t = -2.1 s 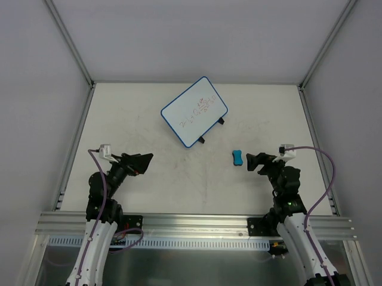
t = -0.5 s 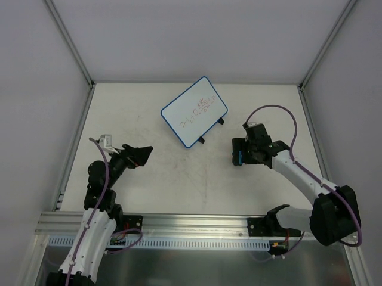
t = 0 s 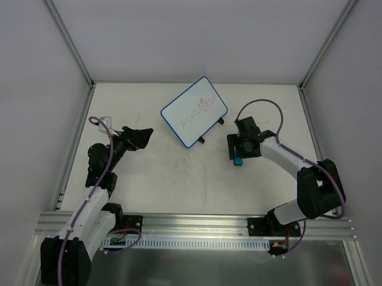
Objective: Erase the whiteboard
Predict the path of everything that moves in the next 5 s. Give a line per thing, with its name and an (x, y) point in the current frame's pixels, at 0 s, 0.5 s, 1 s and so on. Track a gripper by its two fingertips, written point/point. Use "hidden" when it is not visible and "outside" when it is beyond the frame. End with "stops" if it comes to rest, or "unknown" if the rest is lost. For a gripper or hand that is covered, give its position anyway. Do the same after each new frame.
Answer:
blue bone-shaped eraser: (238, 158) (238, 158) (238, 158) (238, 158) (238, 158) (238, 158) (238, 158) (238, 158) (237, 158) (234, 151) (223, 126)
robot's left gripper: (139, 129)/(151, 128) (139, 126)/(152, 126) (139, 126)/(151, 126) (140, 126)/(152, 126) (151, 127)/(163, 128) (153, 114)/(165, 114) (154, 112)/(163, 110) (161, 112)/(167, 110) (167, 111)/(170, 111) stops
robot's right gripper: (231, 157)/(246, 156) (231, 156)/(241, 155) (233, 155)/(241, 154) (234, 155)/(240, 154) (234, 155)/(240, 154) (234, 155)/(240, 154) (234, 154)/(240, 154) (234, 154)/(240, 154) (234, 154)/(240, 154) (232, 154)/(238, 153) (220, 118)/(225, 118)

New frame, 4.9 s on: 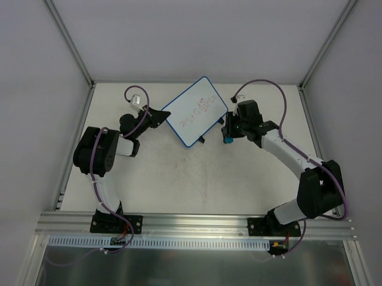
blue bone-shaped eraser: (227, 135) (211, 105) (203, 95) (200, 95) (203, 95) (212, 98) (221, 103) (202, 95) (195, 96) (198, 101) (214, 108)
robot's right gripper: (224, 132)/(229, 132) (208, 101)/(212, 101) (200, 91)/(205, 91) (197, 93)/(201, 92) (199, 90)/(204, 90) (215, 95)/(219, 97) (221, 100)/(225, 102) (199, 91)/(203, 92) (191, 93)/(195, 93) (198, 98)/(202, 99) (217, 106)/(221, 108)

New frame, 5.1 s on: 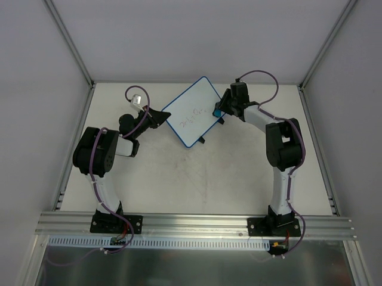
blue bone-shaped eraser: (218, 110) (206, 107) (189, 108) (181, 110) (190, 110) (204, 111) (211, 113) (196, 112) (181, 114) (180, 116) (195, 117)
robot's right gripper: (217, 106)/(221, 108) (204, 103)/(208, 104) (184, 105)/(188, 104) (177, 107)/(181, 106) (187, 107)/(192, 106) (210, 108)/(214, 110) (210, 109)/(215, 110) (194, 109)/(198, 109) (175, 114)/(179, 112) (175, 115)/(179, 112) (193, 114)/(197, 114)

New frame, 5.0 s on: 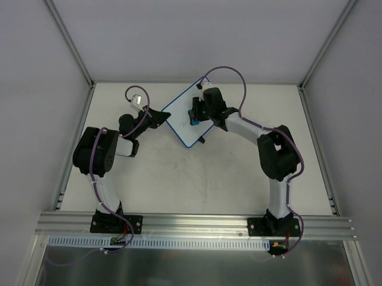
blue bone-shaped eraser: (194, 117) (203, 118) (193, 121) (179, 128) (178, 130) (185, 136) (219, 144) (234, 158) stops
robot's left gripper: (171, 114)/(171, 114) (171, 114)/(171, 114) (171, 114)/(171, 114) (171, 114)/(171, 114) (171, 114)/(171, 114) (171, 114)/(171, 114) (171, 114)/(171, 114) (171, 114)/(171, 114) (172, 119)/(175, 119) (169, 124)/(176, 122) (158, 120)/(166, 121)
robot's right gripper: (191, 114)/(195, 114) (201, 115)/(206, 115) (190, 119)/(195, 118) (175, 127)/(179, 124) (173, 130)/(177, 127) (180, 134)/(184, 131) (220, 140)/(225, 139) (233, 156)/(238, 155) (228, 160)/(241, 158) (227, 154)/(241, 153) (229, 141)/(249, 138)

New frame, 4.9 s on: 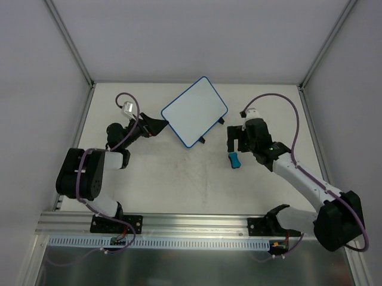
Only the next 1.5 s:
robot's left gripper: (160, 121)/(168, 121) (141, 130)/(155, 131) (137, 153)/(152, 154) (137, 156)/(152, 157)
robot's right gripper: (228, 142)/(248, 140) (238, 149)/(258, 146) (242, 158)/(261, 157) (242, 159)/(261, 158)

